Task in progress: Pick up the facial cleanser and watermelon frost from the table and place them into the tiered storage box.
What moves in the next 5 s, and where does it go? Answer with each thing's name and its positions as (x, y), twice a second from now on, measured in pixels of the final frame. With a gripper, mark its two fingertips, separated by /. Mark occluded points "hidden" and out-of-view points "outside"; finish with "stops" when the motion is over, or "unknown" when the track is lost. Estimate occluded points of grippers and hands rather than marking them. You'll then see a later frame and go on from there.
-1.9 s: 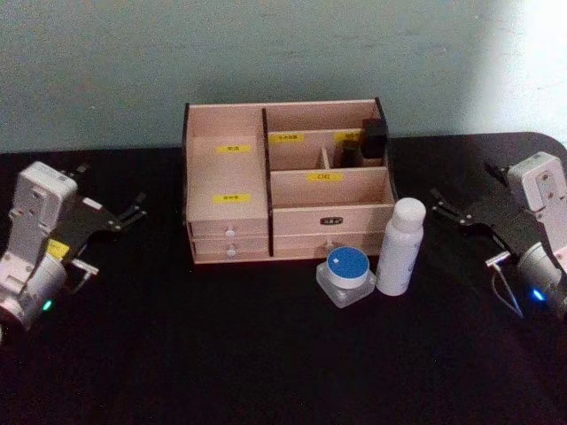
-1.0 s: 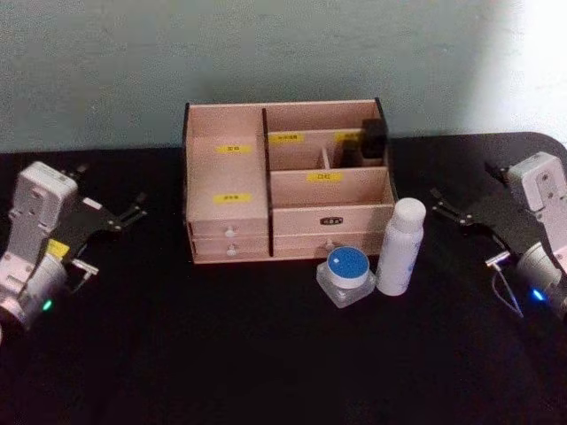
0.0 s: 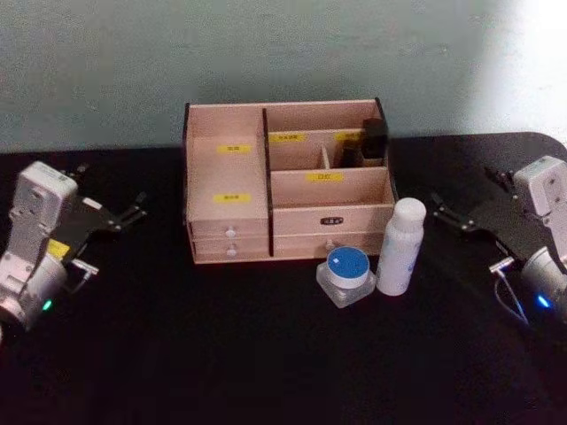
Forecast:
white spray bottle: (400, 247) (400, 247) (400, 247) (400, 247) (400, 247) (400, 247) (400, 247) (400, 247) (401, 247) (403, 243) (411, 216)
robot's right gripper: (437, 197)/(488, 168) (440, 235)/(489, 201) (434, 268)/(479, 232) (406, 270)/(448, 238) (390, 260)/(433, 229) (380, 247)/(423, 216) (375, 245)/(417, 216) (376, 245)/(417, 217) (383, 239)/(409, 221) (385, 238)/(410, 221) (396, 206)/(423, 187)

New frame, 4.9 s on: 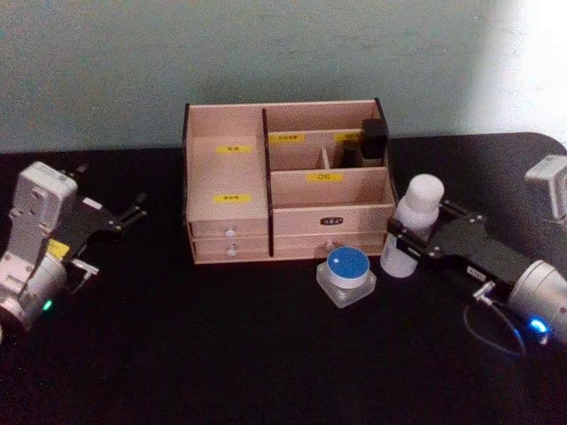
white spray bottle: (412, 226) (409, 179) (378, 154) (346, 128) (322, 111) (312, 113) (309, 123) (307, 133) (305, 140) stops
robot's right gripper: (394, 218)/(420, 199) (389, 169)/(416, 149) (350, 122)/(376, 104) (315, 108)/(339, 91) (304, 103)/(328, 88) (292, 103)/(316, 87) (291, 118)/(314, 103) (289, 134)/(311, 119) (289, 137)/(312, 121) (283, 142)/(320, 116) (282, 141)/(320, 115)

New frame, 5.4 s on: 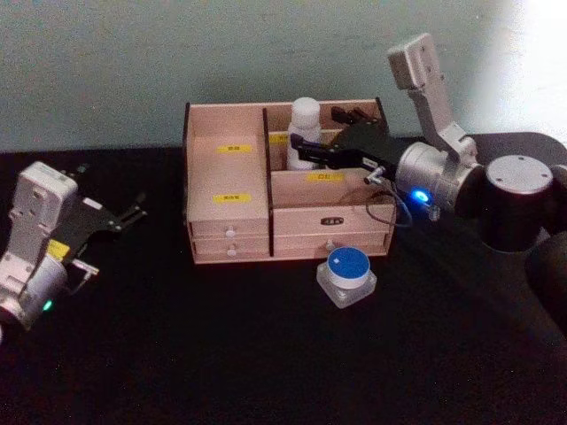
robot's right gripper: (297, 137)/(336, 110) (325, 186)/(362, 155) (343, 255)/(377, 218) (349, 283)/(381, 244) (348, 286)/(379, 248) (338, 281)/(369, 244) (332, 278)/(363, 241) (330, 280)/(361, 244) (330, 281)/(361, 244) (333, 275)/(356, 249) (334, 274)/(356, 248)

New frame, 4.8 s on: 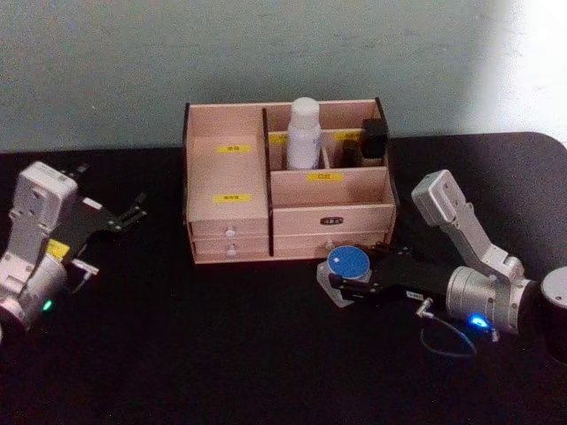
clear jar with blue lid: (346, 276) (346, 268) (334, 237) (300, 202) (273, 178) (251, 163) (238, 164) (233, 167) (232, 170) stops
robot's right gripper: (333, 275)/(356, 248) (334, 267)/(356, 239) (321, 235)/(343, 205) (287, 195)/(311, 166) (255, 172)/(280, 145) (233, 156)/(258, 131) (219, 160)/(243, 136) (218, 167)/(242, 143) (217, 168)/(241, 144) (213, 173)/(246, 139) (213, 172)/(246, 139)

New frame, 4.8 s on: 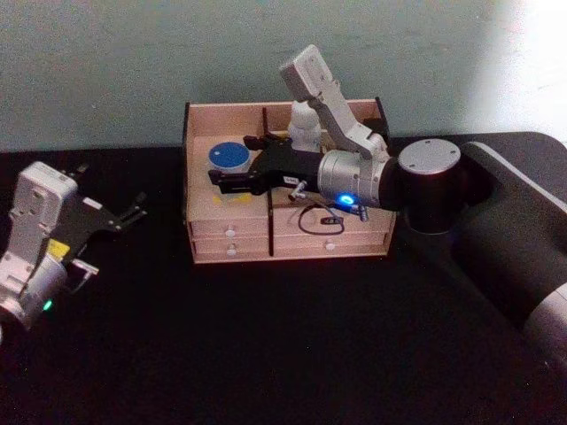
robot's right gripper: (213, 173)/(246, 139) (213, 162)/(247, 128) (237, 129)/(274, 95) (317, 111)/(359, 80) (394, 133)/(440, 108) (419, 173)/(466, 152) (417, 194)/(463, 175) (410, 201)/(455, 181) stops

